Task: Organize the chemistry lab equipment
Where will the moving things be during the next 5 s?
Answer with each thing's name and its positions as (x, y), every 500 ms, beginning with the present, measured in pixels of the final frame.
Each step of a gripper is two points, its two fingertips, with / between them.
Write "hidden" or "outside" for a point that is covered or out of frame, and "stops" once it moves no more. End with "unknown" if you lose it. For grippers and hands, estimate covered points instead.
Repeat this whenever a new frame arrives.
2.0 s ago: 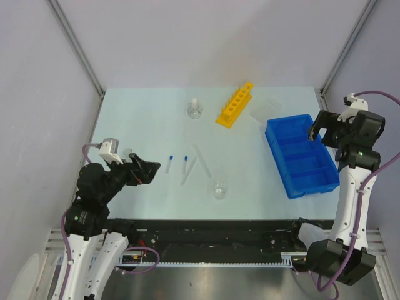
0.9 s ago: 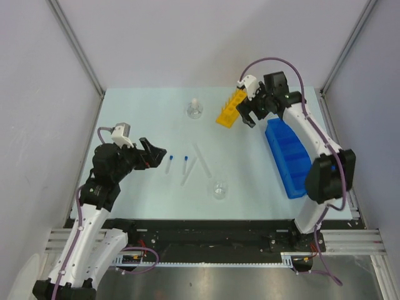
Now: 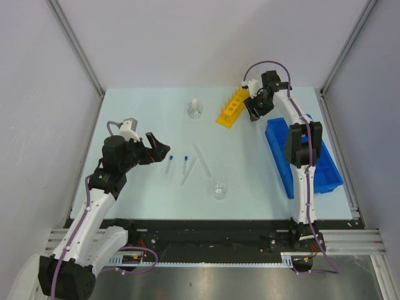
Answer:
clear plastic tube rack: (266, 111) (266, 111) (266, 111) (266, 111) (262, 117) (248, 137) (235, 150) (228, 156) stops
robot's left gripper: (151, 149)/(169, 147) (152, 151)/(169, 148) (152, 151)/(169, 148) (151, 151)/(169, 148) (151, 152)/(168, 150) (150, 154)/(168, 152) (151, 157)/(168, 156) (153, 160)/(169, 159) (158, 166)/(174, 163) (159, 166)/(177, 164) (157, 167)/(175, 166)
robot's right gripper: (253, 120)/(260, 115) (253, 118)/(259, 113) (255, 116)/(258, 114) (256, 115)/(258, 114) (255, 120)/(257, 119) (242, 144)/(243, 143) (224, 165)/(224, 163) (226, 170)/(227, 161) (229, 162)/(232, 149) (236, 153)/(240, 142) (240, 153)/(245, 140)

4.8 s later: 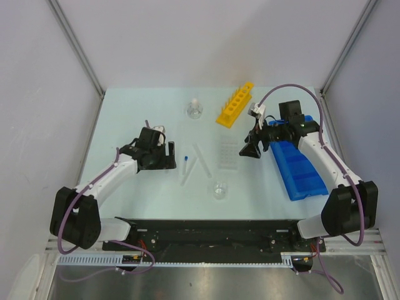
blue-capped test tube: (169, 164) (169, 164) (169, 164) (169, 164) (169, 164) (172, 163) (189, 157) (204, 153) (208, 153) (210, 152) (214, 151)
robot's left gripper: (157, 167)/(175, 166) (158, 166)/(176, 166) (157, 166)/(176, 166) (162, 165)/(174, 165) (165, 168)/(171, 168) (167, 168)/(169, 168) (181, 154)/(182, 155) (205, 157)/(206, 158) (208, 157)/(210, 158) (210, 157)/(211, 158) (198, 151)/(214, 158)
robot's right gripper: (239, 153)/(244, 141) (240, 153)/(246, 140) (239, 153)/(246, 139) (240, 153)/(246, 140) (239, 153)/(246, 140) (239, 153)/(246, 139) (223, 156)/(227, 143) (208, 148)/(214, 145) (205, 153)/(209, 151) (208, 149)/(210, 148) (213, 144)/(215, 144)

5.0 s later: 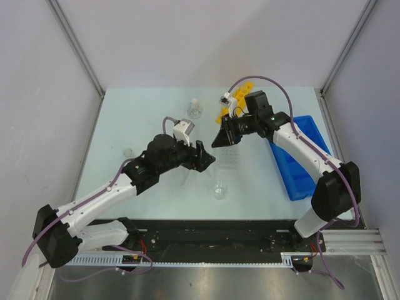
robot's left gripper: (200, 152)/(215, 158) (172, 156)/(191, 160) (168, 161)/(187, 165) (167, 163)/(186, 167) stops
robot's right gripper: (213, 145)/(214, 144) (229, 130)/(231, 129) (226, 129)/(228, 127) (225, 131)/(226, 129) (225, 132)/(226, 131) (225, 134)/(227, 132) (226, 134)/(227, 133) (226, 134)/(227, 133) (226, 138)/(229, 135) (227, 140)/(230, 137) (227, 138)/(235, 131)

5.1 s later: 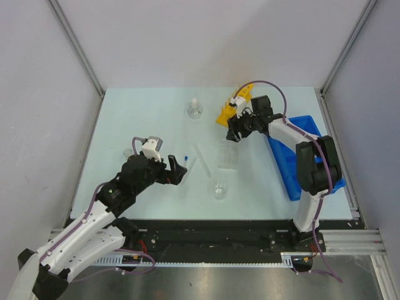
robot's left gripper: (167, 165)/(185, 168) (167, 165)/(185, 168) (167, 165)/(186, 169) (167, 166)/(186, 169) (167, 166)/(186, 170) (168, 167)/(186, 170) (168, 167)/(186, 170) (167, 167)/(186, 170) (169, 168)/(187, 171) (178, 167)/(196, 168) (181, 165)/(191, 166)
robot's right gripper: (227, 138)/(235, 131) (223, 135)/(228, 131) (225, 135)/(227, 133) (225, 136)/(227, 134) (225, 136)/(226, 135) (224, 136)/(226, 135) (225, 139)/(227, 137) (226, 140)/(228, 138) (223, 139)/(234, 127) (231, 130)/(244, 115) (236, 137)/(247, 123)

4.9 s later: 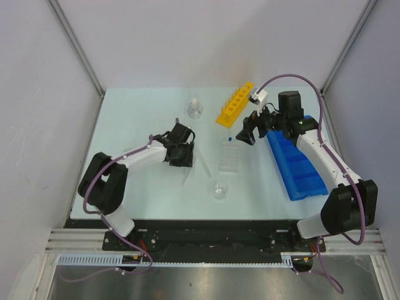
blue-capped test tube: (185, 165) (185, 165) (184, 165) (180, 167) (193, 160) (203, 163) (206, 164) hidden hidden hidden hidden
robot's left gripper: (181, 165)/(191, 166) (182, 166)/(188, 166) (183, 166)/(185, 167) (178, 168)/(179, 168) (193, 163)/(194, 164) (203, 167)/(204, 168) (206, 168)/(207, 169) (207, 168)/(208, 169) (179, 154)/(198, 164) (158, 157)/(180, 166) (157, 158)/(179, 166)
robot's right gripper: (236, 137)/(247, 123) (236, 138)/(247, 124) (236, 139)/(246, 125) (231, 151)/(237, 134) (221, 153)/(224, 141) (207, 164)/(211, 157) (206, 165)/(209, 161) (206, 163)/(207, 162) (221, 148)/(222, 147) (227, 131)/(228, 130) (227, 135)/(228, 133)

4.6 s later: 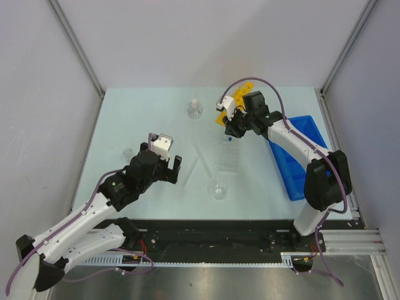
robot's right gripper: (227, 132)/(227, 130) (227, 136)/(228, 135) (226, 140)/(227, 139) (227, 143)/(227, 142) (227, 143)/(228, 142) (229, 144)/(229, 142) (229, 146)/(230, 144) (229, 148)/(230, 145) (230, 144)/(232, 140) (230, 139)/(232, 136) (239, 135)/(240, 134)

